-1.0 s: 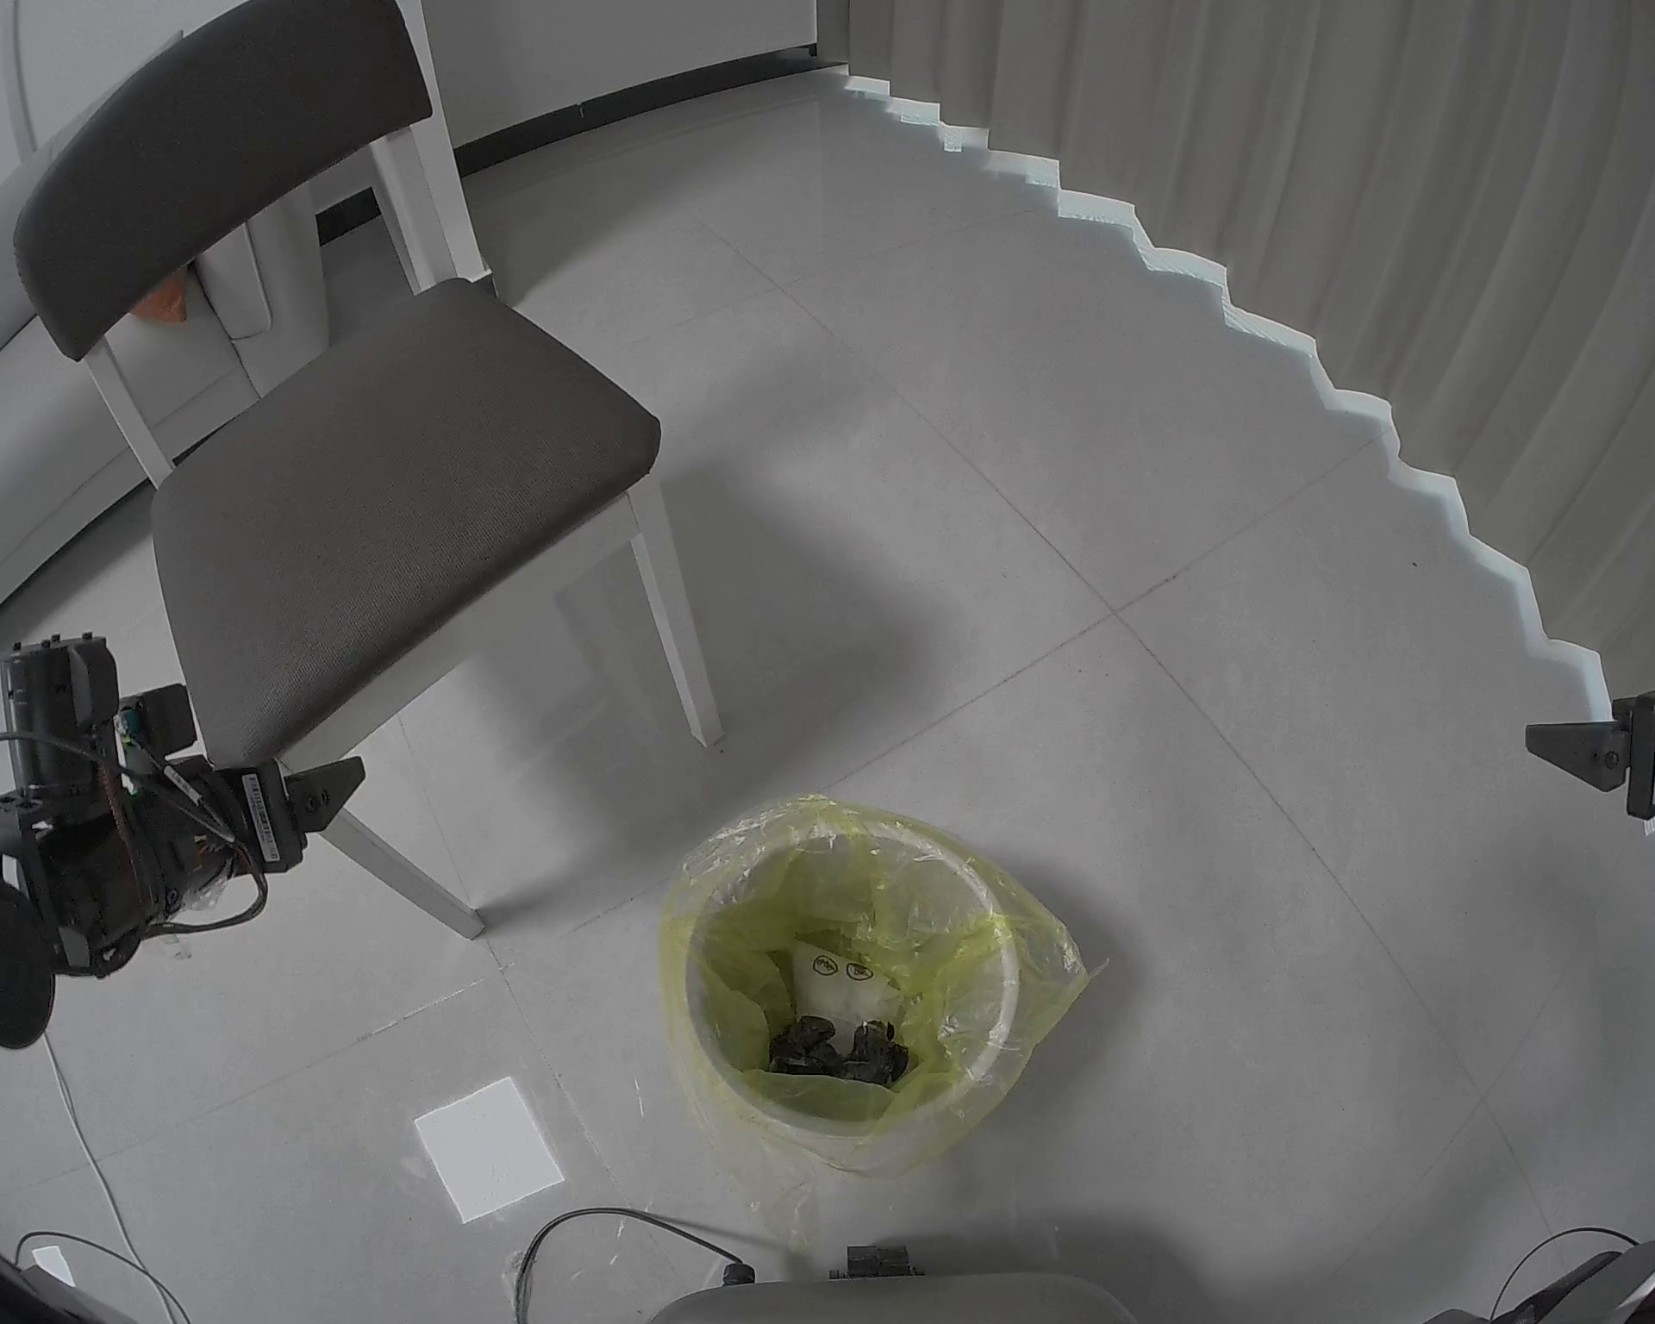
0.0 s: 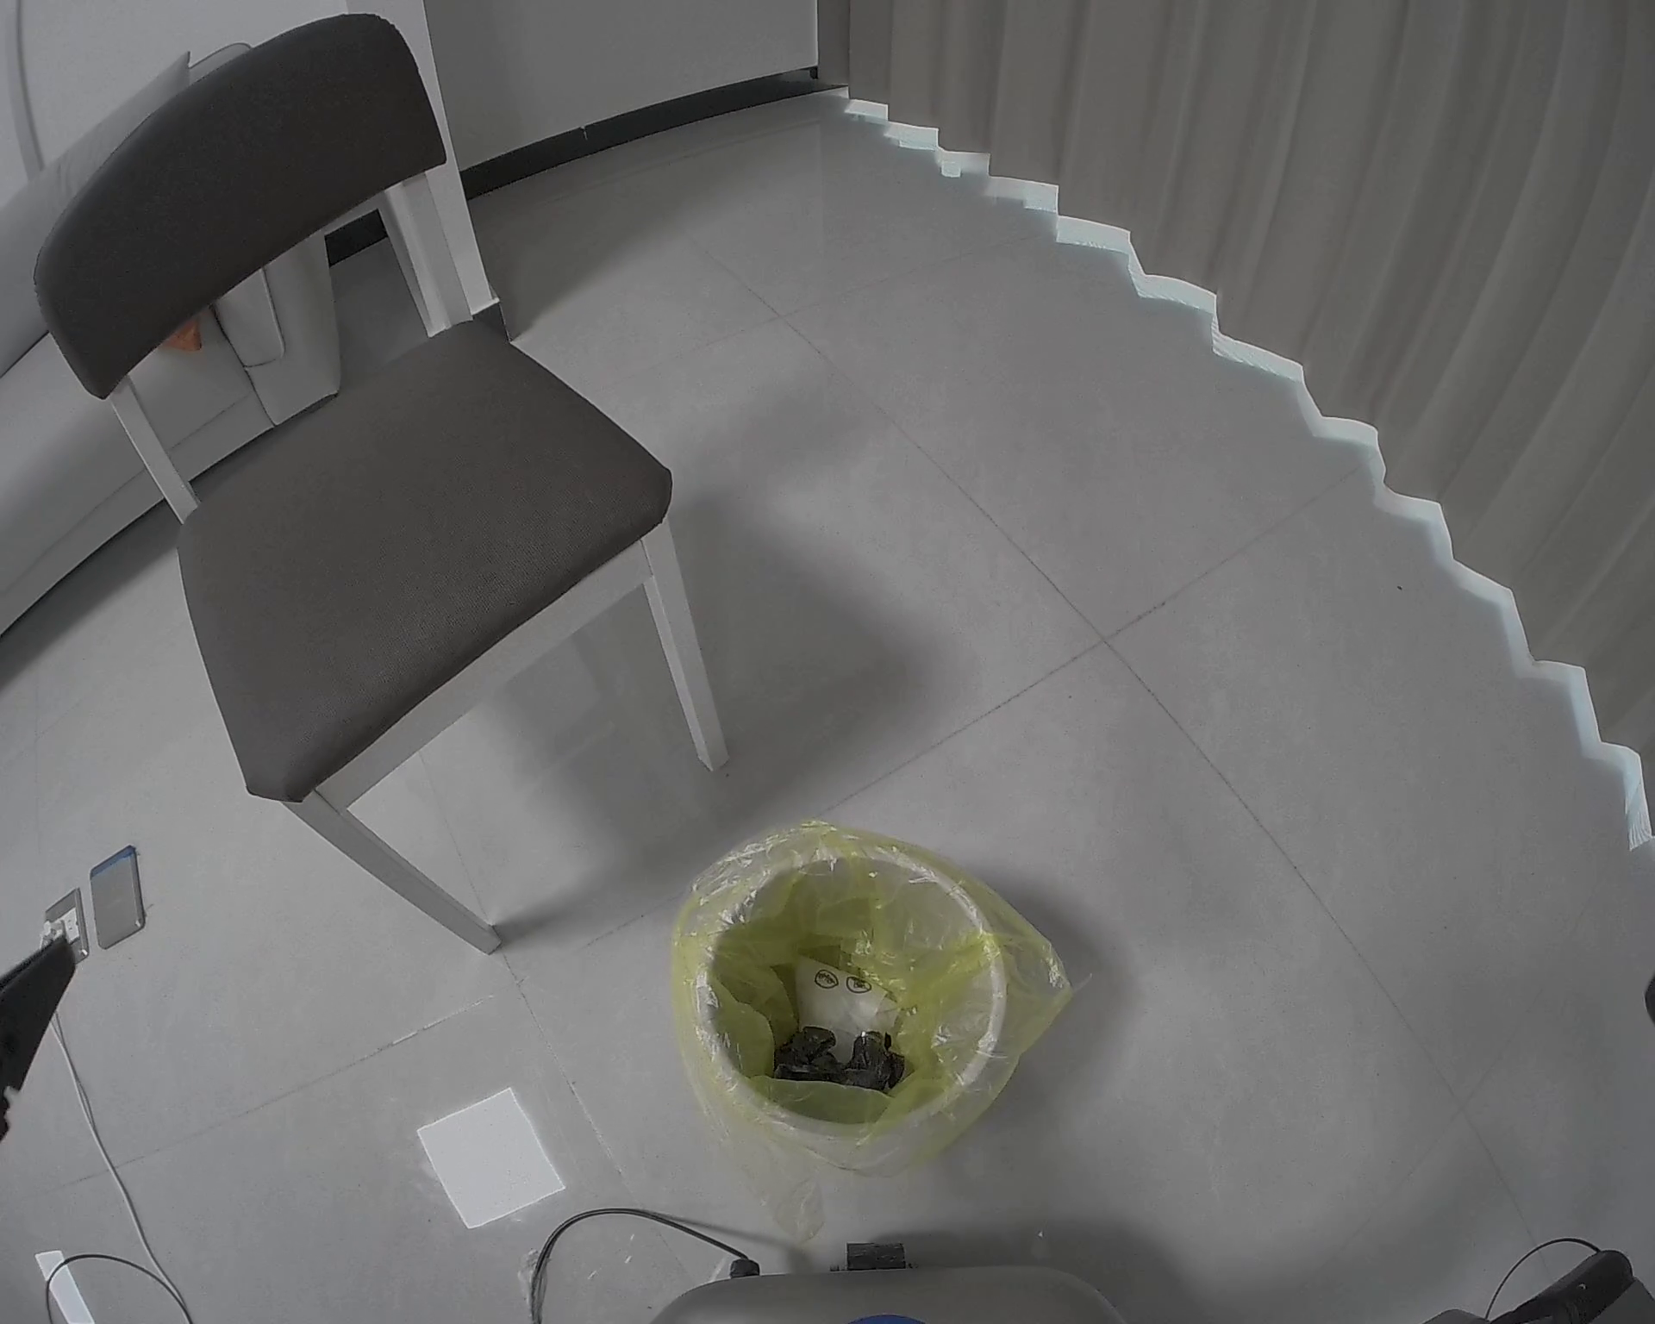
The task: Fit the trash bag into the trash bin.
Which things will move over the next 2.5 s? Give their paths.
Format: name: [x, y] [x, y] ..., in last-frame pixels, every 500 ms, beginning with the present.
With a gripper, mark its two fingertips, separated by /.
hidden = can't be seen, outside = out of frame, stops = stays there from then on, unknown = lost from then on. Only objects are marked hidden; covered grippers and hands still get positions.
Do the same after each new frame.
robot's left gripper: outside/[62, 972] outside outside [23, 1084]/[133, 1135] [79, 1116]/[199, 1173] [78, 1116]/[197, 1171]
robot's right gripper: outside [1637, 1087]/outside [1606, 1100]/outside [1572, 1098]/outside [1553, 1112]/[1643, 1046] [1566, 1097]/[1651, 1046]

